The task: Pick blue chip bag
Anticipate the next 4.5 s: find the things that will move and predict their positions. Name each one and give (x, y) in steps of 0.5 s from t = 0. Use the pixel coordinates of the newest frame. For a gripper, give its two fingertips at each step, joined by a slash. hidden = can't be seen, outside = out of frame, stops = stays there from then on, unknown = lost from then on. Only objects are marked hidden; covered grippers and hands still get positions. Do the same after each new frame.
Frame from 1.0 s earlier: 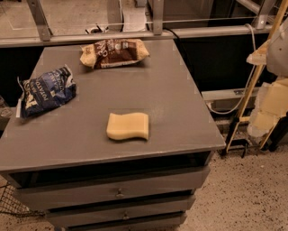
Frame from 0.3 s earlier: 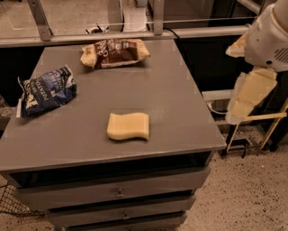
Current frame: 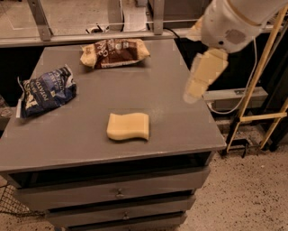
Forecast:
blue chip bag: (47, 92) (47, 92) (47, 92) (47, 92) (47, 92) (47, 92) (47, 92) (47, 92) (48, 91) (57, 80)
robot gripper with yellow fingers: (189, 102)/(187, 94) (117, 91)/(116, 84) (83, 90)/(80, 83) (81, 90)/(79, 81) (69, 89)/(68, 79) (60, 89)/(60, 78) (52, 94)/(53, 83) (48, 98)/(50, 88) (54, 93)/(55, 88) (63, 81)/(64, 77)

